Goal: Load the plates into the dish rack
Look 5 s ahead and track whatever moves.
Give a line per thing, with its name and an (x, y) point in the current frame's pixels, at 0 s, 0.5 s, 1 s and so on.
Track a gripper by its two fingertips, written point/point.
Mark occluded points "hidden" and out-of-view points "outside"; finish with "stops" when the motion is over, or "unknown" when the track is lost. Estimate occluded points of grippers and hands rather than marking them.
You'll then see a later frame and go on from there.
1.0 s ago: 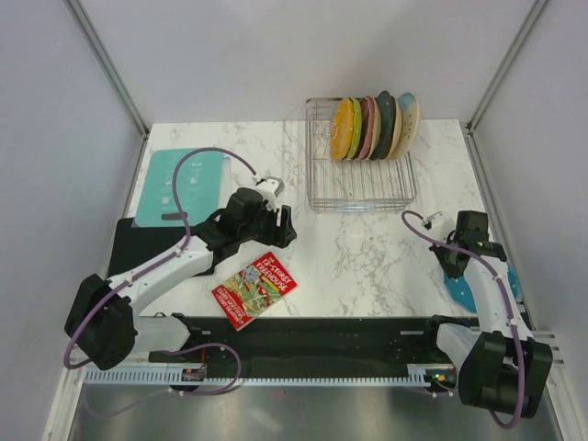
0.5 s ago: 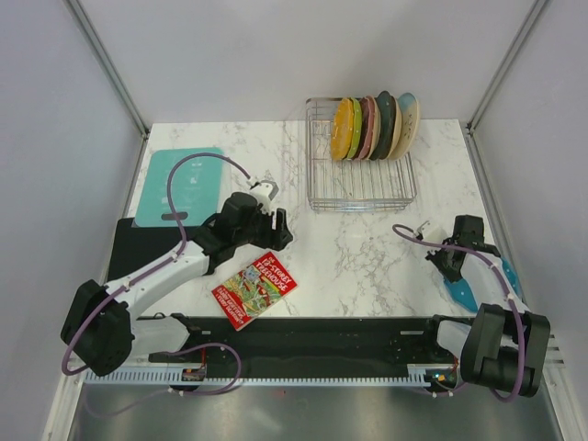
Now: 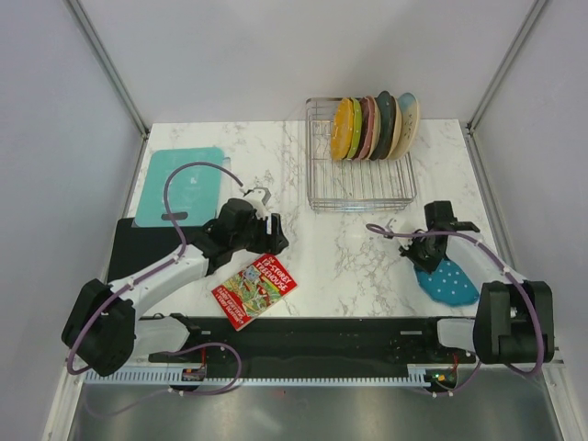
blue polka-dot plate: (447, 277) (394, 266) (352, 259) (350, 257) (352, 258) (350, 263) (350, 261) (346, 254) (328, 223) (321, 118) (324, 108)
robot's left gripper: (266, 238)/(287, 242) (260, 236)/(281, 238) (265, 247)/(285, 246) (298, 242)/(313, 241) (318, 255)/(322, 255) (319, 255)/(319, 255) (321, 255)/(321, 255) (308, 251)/(320, 253) (254, 210)/(273, 215) (230, 207)/(256, 211) (227, 212)/(253, 215)
robot's right gripper: (416, 269)/(416, 269) (362, 261)/(362, 261) (317, 234)/(322, 227) (377, 245)/(390, 245) (379, 256)/(392, 260) (368, 266)/(378, 272) (367, 264)/(372, 268) (370, 258)/(373, 259) (349, 223)/(353, 221) (340, 106)/(347, 105) (336, 112)/(343, 111)

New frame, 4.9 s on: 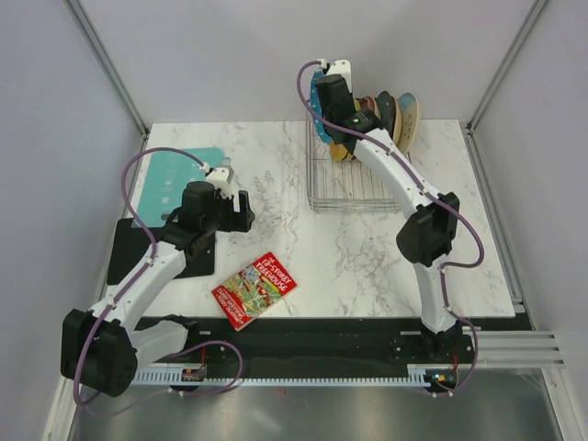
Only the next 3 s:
blue polka-dot plate: (324, 108) hidden hidden hidden (334, 128) stops
robot's left gripper: (227, 212)/(253, 215) (229, 214)/(254, 218) (229, 217)/(254, 220) (228, 218)/(253, 221) (228, 220)/(253, 223) (212, 186)/(242, 194) (211, 160)/(243, 169)
robot's right gripper: (337, 112)/(344, 111) (344, 104)/(351, 104) (339, 118)/(345, 117) (335, 124)/(341, 124) (334, 115)/(352, 114) (391, 94)/(429, 96) (451, 141)/(492, 146)

